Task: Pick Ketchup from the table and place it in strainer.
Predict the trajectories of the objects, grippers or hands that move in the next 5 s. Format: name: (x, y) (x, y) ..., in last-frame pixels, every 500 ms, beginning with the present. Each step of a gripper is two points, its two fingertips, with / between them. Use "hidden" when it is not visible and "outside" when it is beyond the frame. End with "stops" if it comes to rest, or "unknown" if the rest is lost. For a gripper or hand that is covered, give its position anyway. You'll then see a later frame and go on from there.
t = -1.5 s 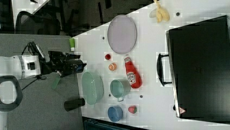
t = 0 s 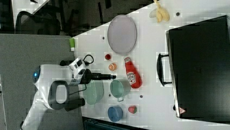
red ketchup bottle: (133, 74) (133, 74) (133, 74) (133, 73) (128, 73) (118, 75) (108, 77) (89, 76) (86, 81) (83, 85) (86, 88)
black robot gripper: (116, 77)/(112, 77) (121, 75)/(118, 75) (130, 76)/(127, 76) (137, 76)/(133, 76) (135, 78)/(131, 78) (125, 80)/(121, 80) (115, 83)/(111, 83) (97, 82)/(94, 82) (93, 86)/(90, 86) (89, 91)/(86, 91) (89, 93)/(86, 93)

